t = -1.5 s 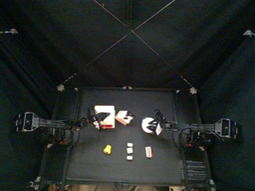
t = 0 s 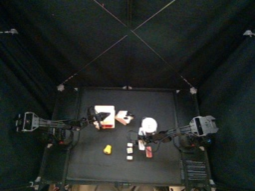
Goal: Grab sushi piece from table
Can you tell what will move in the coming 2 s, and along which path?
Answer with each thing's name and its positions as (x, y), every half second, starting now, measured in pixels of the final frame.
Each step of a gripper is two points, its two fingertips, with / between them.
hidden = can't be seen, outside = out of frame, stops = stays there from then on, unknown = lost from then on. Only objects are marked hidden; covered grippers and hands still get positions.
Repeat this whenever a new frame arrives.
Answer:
robot's right gripper: (133, 145)/(133, 138) (131, 148)/(131, 140) (130, 149)/(129, 141) stops

